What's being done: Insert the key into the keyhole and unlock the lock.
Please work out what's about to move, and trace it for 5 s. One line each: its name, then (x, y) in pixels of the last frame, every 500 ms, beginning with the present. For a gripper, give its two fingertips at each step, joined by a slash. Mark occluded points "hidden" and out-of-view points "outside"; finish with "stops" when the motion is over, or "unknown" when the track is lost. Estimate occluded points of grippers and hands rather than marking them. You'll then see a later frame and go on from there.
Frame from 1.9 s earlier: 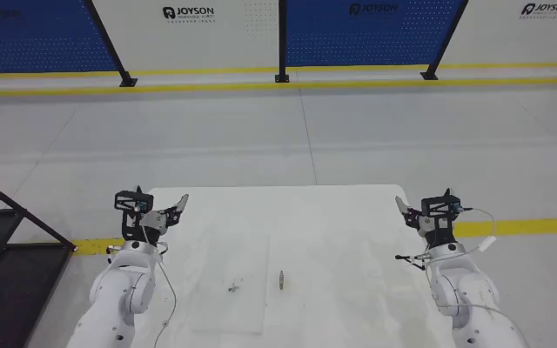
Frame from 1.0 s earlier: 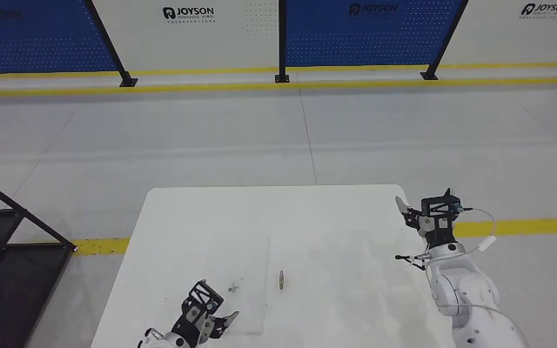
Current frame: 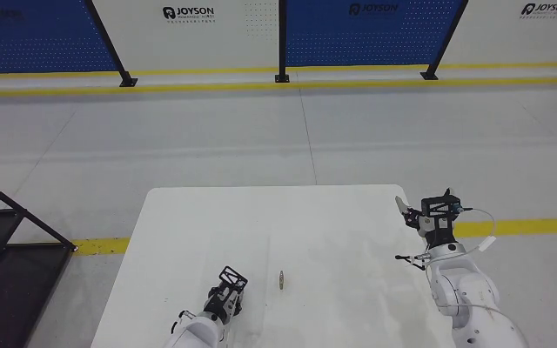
small silver key: hidden hidden hidden hidden (221, 274) (210, 275) stops
brass padlock: (281, 280) (281, 280) (281, 280) (281, 280) (281, 280) (281, 280) (281, 280) (281, 280) (281, 280) (281, 278) (284, 269)
robot's left gripper: (226, 279)/(246, 293) (231, 280)/(241, 287) (235, 282)/(235, 282) (238, 273)/(238, 273) (217, 272)/(218, 272) (207, 274)/(207, 274) stops
robot's right gripper: (391, 198)/(447, 191) (391, 198)/(447, 191) (391, 198)/(447, 191) (391, 198)/(447, 191) (362, 219)/(415, 198) (302, 285)/(337, 243) (290, 297)/(321, 252) (260, 313)/(292, 272) (263, 296)/(298, 268) (272, 281)/(283, 273) (277, 263)/(278, 262)

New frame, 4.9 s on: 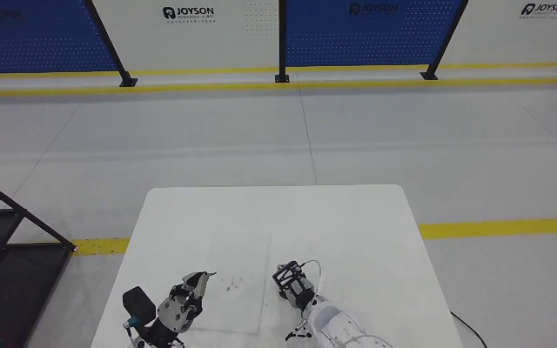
small silver key: (210, 274) (210, 274) (216, 273) (241, 275) (248, 268) (256, 267) (264, 267) (266, 263) (270, 258) stops
brass padlock: (281, 271) (298, 261) (299, 259) (299, 263) (298, 262) (294, 257) stops
robot's left gripper: (208, 272)/(208, 272) (208, 272)/(208, 272) (210, 271)/(210, 272) (233, 274)/(233, 274) (242, 270)/(242, 270) (253, 265)/(253, 265) (254, 264)/(254, 264) (257, 260)/(257, 260) (263, 254)/(263, 255) stops
robot's right gripper: (276, 270)/(277, 269) (299, 253)/(300, 251) (295, 256)/(296, 255) (296, 258)/(296, 256) (294, 261)/(294, 260) (288, 250)/(288, 249) stops

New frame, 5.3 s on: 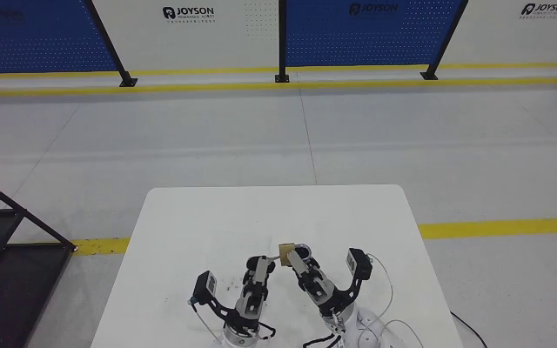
robot's left gripper: (265, 256)/(265, 256) (267, 255)/(267, 256) (269, 251)/(271, 261) (266, 252)/(268, 264) (270, 260)/(270, 261) (270, 259)/(271, 259) (272, 260)/(272, 260) (274, 263)/(274, 264) (278, 267)/(279, 267) stops

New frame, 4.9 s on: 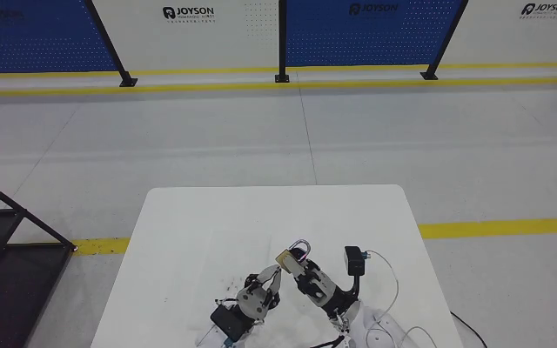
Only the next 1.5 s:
small silver key: (280, 266) (265, 278) (251, 290) (245, 291)
brass padlock: (291, 257) (273, 267) (254, 278) (250, 279)
robot's left gripper: (282, 268)/(282, 269) (241, 258)/(270, 293) (174, 263)/(211, 294) (177, 262)/(216, 292)
robot's right gripper: (281, 255)/(282, 254) (283, 244)/(283, 243) (238, 284)/(239, 283) (229, 295)/(260, 270)

